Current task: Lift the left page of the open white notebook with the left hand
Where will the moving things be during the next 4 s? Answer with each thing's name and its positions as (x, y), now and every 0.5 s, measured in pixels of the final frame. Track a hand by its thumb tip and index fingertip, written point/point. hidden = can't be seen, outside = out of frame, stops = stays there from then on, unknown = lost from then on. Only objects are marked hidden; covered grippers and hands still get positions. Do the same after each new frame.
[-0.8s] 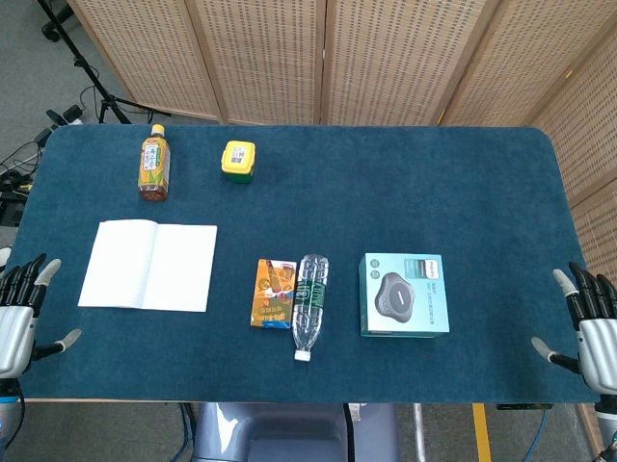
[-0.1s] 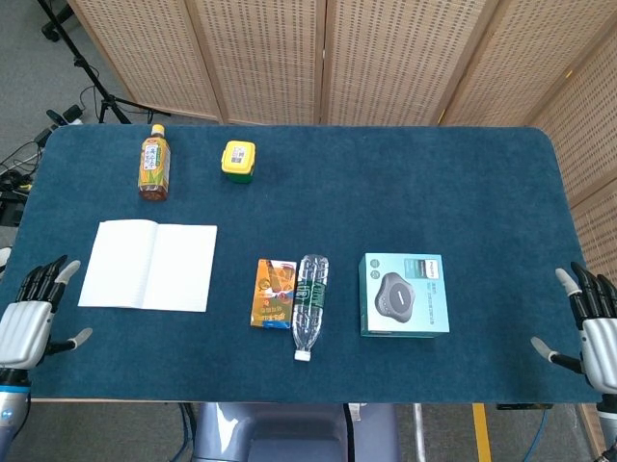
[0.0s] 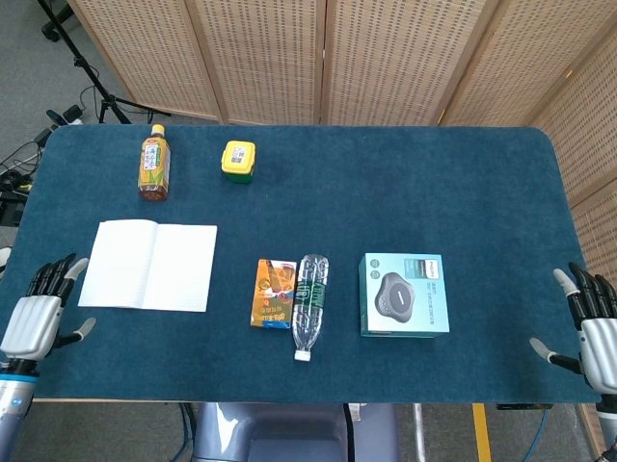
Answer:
white notebook: (148, 266) (148, 266) (148, 266) (148, 266) (148, 265) (147, 262) (155, 255) (186, 254) (196, 257)
left robot hand: (94, 320)/(88, 259) (115, 309)/(114, 258) (120, 311)/(120, 262) (118, 309)/(118, 260) (115, 305)/(116, 258) (111, 298)/(115, 255) (123, 290)/(137, 254) (162, 291)/(191, 272) (170, 293)/(203, 270)
right robot hand: (531, 340)/(554, 270) (531, 340)/(555, 270) (532, 340)/(556, 270) (532, 340)/(555, 269) (532, 340)/(555, 269) (532, 340)/(557, 269) (535, 339)/(561, 269) (538, 339)/(565, 269) (539, 338)/(567, 269)

